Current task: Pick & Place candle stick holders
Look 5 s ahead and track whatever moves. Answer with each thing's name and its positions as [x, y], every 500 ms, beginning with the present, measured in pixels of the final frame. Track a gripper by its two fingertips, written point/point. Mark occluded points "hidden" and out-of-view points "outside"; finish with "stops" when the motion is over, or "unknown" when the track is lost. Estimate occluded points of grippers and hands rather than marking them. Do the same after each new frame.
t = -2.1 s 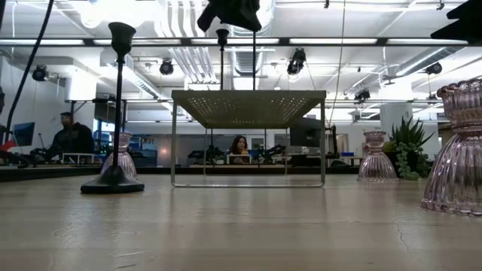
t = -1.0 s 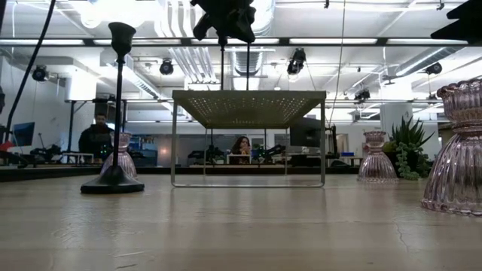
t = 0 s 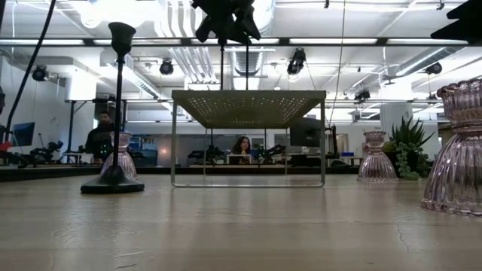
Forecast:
medium black metal candlestick holder: [117, 109] [117, 109] [117, 109] [117, 109] [117, 109] [117, 109] [117, 109] [135, 38] [179, 18] [261, 5] [325, 5]
robot's left gripper: [249, 40]/[257, 36] [239, 40]/[249, 34] [180, 27]/[185, 18] [118, 52]/[118, 42] [104, 81]/[98, 68] [117, 84]/[110, 74] [138, 79]/[135, 73] [156, 7]/[156, 6] outside outside outside
robot's right gripper: [446, 16]/[431, 36] [446, 16]/[431, 36] [446, 16]/[431, 36] [446, 16]/[431, 36] [446, 16]/[431, 36] [446, 16]/[431, 36] [446, 16]/[431, 36] [446, 16]/[431, 36] [446, 16]/[431, 36] [446, 16]/[431, 36] outside/[427, 19]

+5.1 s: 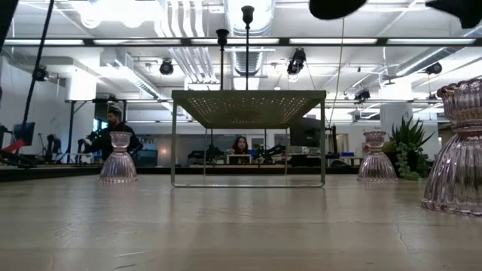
medium black metal candlestick holder: [337, 5] [338, 14] [340, 12] [337, 12] [333, 11] [328, 11] [336, 8] [325, 9] [308, 20] [292, 43] [284, 61]
robot's left gripper: outside outside outside outside outside outside outside outside outside [140, 7]/outside [135, 11]/[139, 1]
robot's right gripper: outside/[426, 5] outside outside outside outside outside outside outside [295, 5]/[295, 5] [286, 42]/[286, 42] [273, 57]/[273, 57]

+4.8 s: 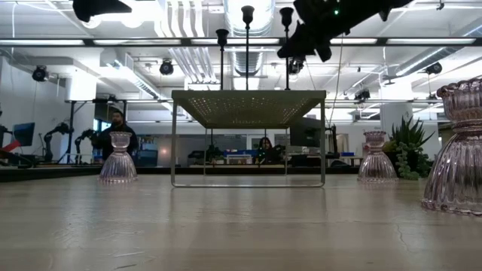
medium black metal candlestick holder: [287, 57] [279, 66] [276, 70] stops
robot's right gripper: [278, 54]/[278, 54] [270, 62]/[270, 63] [267, 68]/[267, 68] [267, 71]/[267, 71] [267, 72]/[268, 73] [266, 68]/[270, 73] [279, 61]/[285, 69] [340, 45]/[344, 57] [384, 15]/[386, 35] [430, 23]/[434, 50] [444, 63]/[449, 91]

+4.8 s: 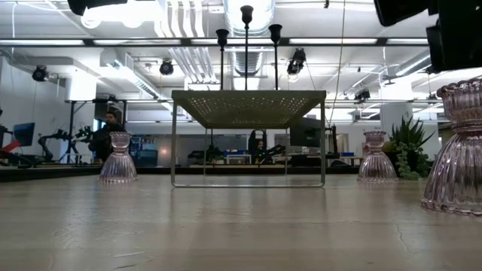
pink ribbed glass candle holder: [465, 148] [465, 148] [463, 139] [371, 79] [290, 36] [258, 64] [255, 67] stops
robot's right gripper: [439, 24]/[444, 57] [460, 99]/[464, 118] [457, 108]/[458, 110] [378, 25]/[378, 26] [293, 17]/[294, 18] [261, 50]/[261, 51] [254, 48]/[257, 53] [251, 49]/[256, 57] outside/[263, 4] [263, 8]/[270, 17] [255, 44]/[263, 49]

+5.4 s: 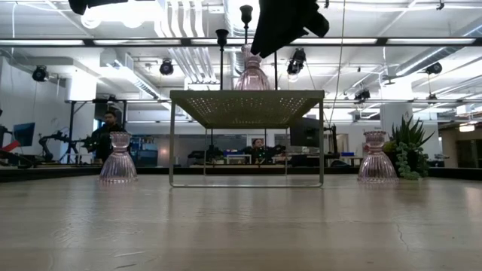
pink ribbed glass candle holder: [252, 73] [249, 77] [246, 79] stops
pink ribbed glass candle holder: [377, 157] [377, 157] [377, 157] [377, 157] [377, 157] [377, 157] [377, 157] [377, 157] [377, 156] [378, 150] [366, 112]
robot's left gripper: [137, 6]/outside [137, 6]/outside [137, 6]/outside [137, 6]/outside [137, 6]/outside [134, 10]/[140, 2] [131, 12]/[139, 5] [130, 13]/[139, 6] [129, 16]/[138, 10] stops
robot's right gripper: [252, 53]/[259, 56] [252, 61]/[258, 63] [249, 65]/[255, 67] [278, 37]/[283, 40] [361, 72]/[367, 75] [380, 125]/[392, 129] [380, 149]/[402, 152] [366, 154]/[387, 155] [353, 152]/[373, 153] [361, 157]/[370, 158] [350, 127]/[358, 128]

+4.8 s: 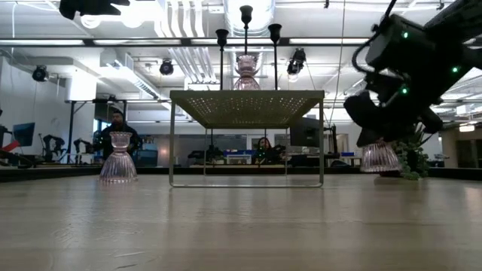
pink ribbed glass candle holder: [378, 147] [351, 72] [325, 57] [298, 62] [290, 67] [288, 72] stops
robot's right gripper: [357, 148]/[366, 149] [335, 77]/[341, 81] [294, 34]/[299, 40] [270, 52]/[277, 55] [268, 65]/[276, 68] [266, 71]/[274, 73] [264, 71]/[272, 74] [261, 70]/[276, 76] [264, 45]/[282, 56] outside [360, 15]/[360, 16]

